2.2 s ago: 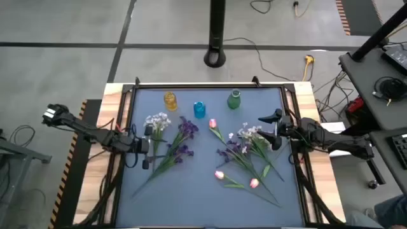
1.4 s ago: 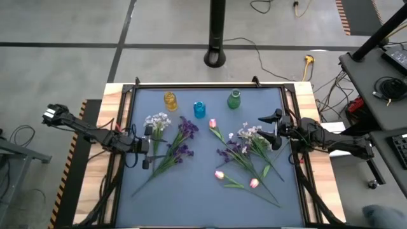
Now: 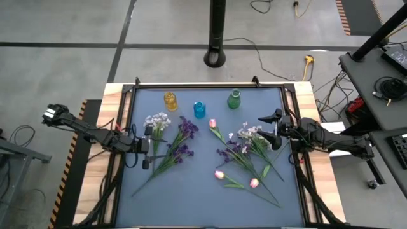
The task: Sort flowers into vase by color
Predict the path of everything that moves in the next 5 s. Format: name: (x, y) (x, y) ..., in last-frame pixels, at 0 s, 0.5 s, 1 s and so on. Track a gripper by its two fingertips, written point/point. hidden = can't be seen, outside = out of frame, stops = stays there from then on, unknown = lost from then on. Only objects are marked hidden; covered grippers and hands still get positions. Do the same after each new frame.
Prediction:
robot's left gripper: (167, 143)/(166, 155) (167, 143)/(166, 155) (167, 143)/(166, 155) (165, 142)/(163, 156) (154, 132)/(147, 143) (165, 128)/(166, 137) (169, 130)/(174, 141) (176, 128)/(180, 141) stops
robot's right gripper: (256, 132)/(257, 121) (256, 132)/(257, 121) (256, 132)/(257, 121) (257, 130)/(258, 119) (258, 125)/(258, 115) (252, 126)/(255, 117) (248, 134)/(253, 129) (249, 165)/(256, 158) (245, 172)/(253, 163) (245, 173)/(253, 163) (247, 168)/(250, 165)

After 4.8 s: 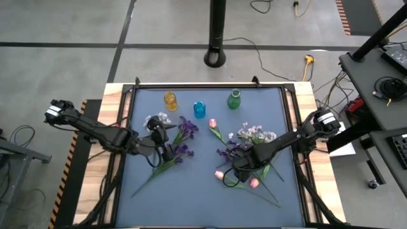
purple flower sprig: (243, 163) (244, 161) (243, 147) (244, 131) (240, 117) (235, 97) (242, 70) (244, 61) (241, 64) (241, 70) (241, 77)
robot's left gripper: (177, 126)/(182, 139) (177, 126)/(182, 139) (178, 126)/(183, 139) (179, 126)/(184, 139) (182, 133)/(185, 147) (176, 129)/(180, 142) (172, 129)/(177, 142) stops
robot's right gripper: (245, 170)/(251, 164) (248, 166)/(249, 166) (247, 153)/(247, 152) (247, 144)/(247, 144) (232, 132)/(232, 131) (220, 100)/(220, 99) (238, 68)/(239, 68) (239, 67)/(240, 67) (238, 71)/(239, 70) (237, 76)/(242, 72) (238, 83)/(247, 77)

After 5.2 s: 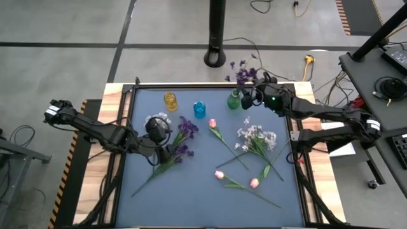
white flower sprig: (156, 132) (156, 132) (156, 132) (157, 133) (160, 134) (167, 130) (182, 109) (160, 88) (155, 63) (163, 64) (165, 69)
robot's left gripper: (173, 132)/(178, 144) (149, 138)/(159, 143) (149, 143)/(159, 147) (152, 144)/(158, 146) (155, 145)/(155, 145) (163, 139)/(163, 140) (175, 119)/(175, 119) (163, 92)/(163, 92) (162, 74)/(163, 74) (167, 75)/(167, 75) (167, 78)/(170, 80)
robot's right gripper: (241, 87)/(251, 80) (244, 95)/(254, 87) (242, 98)/(251, 89) (240, 102)/(249, 92) stops

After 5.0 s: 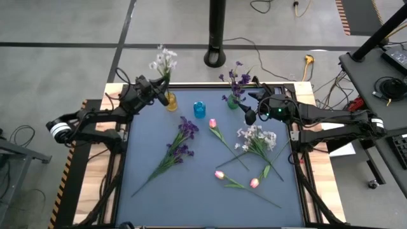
pink tulip: (223, 139) (223, 139) (223, 139) (223, 139) (223, 139) (223, 139) (223, 139) (221, 136) (210, 122) (203, 105) (206, 78)
robot's left gripper: (167, 78)/(170, 80) (165, 87)/(170, 92) (167, 107)/(171, 112) (171, 120)/(174, 127) (171, 121)/(175, 128) (173, 117)/(177, 125) (173, 115)/(177, 123) (173, 114)/(177, 122) (171, 116)/(175, 124) stops
robot's right gripper: (239, 103)/(247, 93) (238, 105)/(247, 94) (235, 118)/(241, 106) (228, 140)/(232, 128) (220, 144)/(225, 132) (217, 141)/(223, 131) (219, 141)/(222, 136) (219, 139)/(219, 139) (203, 126)/(203, 126) (199, 103)/(199, 103) (206, 81)/(207, 81)

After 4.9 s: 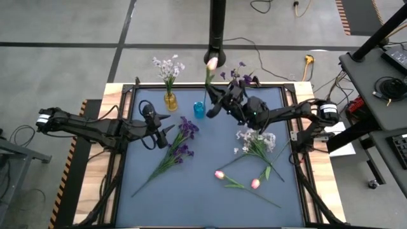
pink tulip: (209, 79) (196, 76) (193, 79) (194, 76) (194, 74) (191, 76) (191, 73) (192, 72) (192, 71) (188, 75) (184, 77)
robot's right gripper: (206, 83)/(206, 83) (195, 81)/(195, 81) (190, 81)/(191, 81) (192, 77)/(192, 77) (192, 75)/(192, 75) (188, 80)/(188, 80) (189, 75)/(189, 75) (189, 75)/(189, 75) (190, 73)/(190, 73) (188, 76)/(188, 75) (179, 82)/(179, 82)

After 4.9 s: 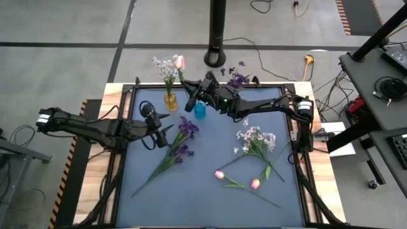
robot's left gripper: (170, 116)/(174, 124) (170, 116)/(174, 124) (170, 116)/(174, 124) (170, 116)/(173, 124) (169, 116)/(173, 125) (169, 116)/(173, 125) (169, 116)/(173, 125) (169, 116)/(173, 125) (169, 116)/(173, 125) (171, 119)/(174, 128) (175, 129)/(178, 138)
robot's right gripper: (181, 81)/(182, 81) (178, 78)/(178, 77) (175, 81)/(175, 81) (177, 80)/(177, 80) (178, 80)/(178, 80) (180, 80)/(180, 80) (182, 79)/(182, 79) (183, 79)/(185, 76) (182, 82)/(187, 76) (180, 94)/(185, 86) (201, 126)/(203, 116)

